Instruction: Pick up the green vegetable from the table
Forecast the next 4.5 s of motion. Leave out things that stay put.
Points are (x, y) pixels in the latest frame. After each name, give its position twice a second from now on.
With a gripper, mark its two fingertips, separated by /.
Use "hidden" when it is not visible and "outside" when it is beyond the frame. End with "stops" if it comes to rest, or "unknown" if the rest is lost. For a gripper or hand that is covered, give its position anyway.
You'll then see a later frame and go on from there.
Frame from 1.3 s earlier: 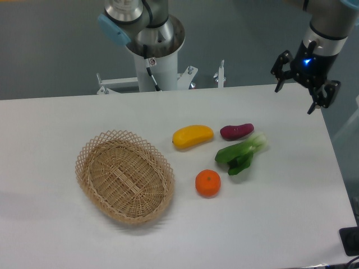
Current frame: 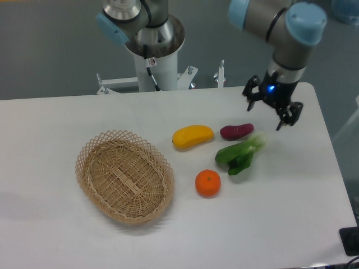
green bok choy: (241, 154) (241, 154) (241, 154) (241, 154) (241, 154) (243, 155) (248, 156) (254, 157) (260, 157) (253, 156)
gripper: (278, 127)/(251, 110) (264, 140)/(239, 125) (258, 152)/(233, 137) (259, 158)/(235, 143) (258, 156)/(234, 141) (253, 160)/(232, 148) (249, 158)/(239, 153) (260, 160)/(250, 154) (268, 157)/(255, 152) (260, 157)/(246, 152)

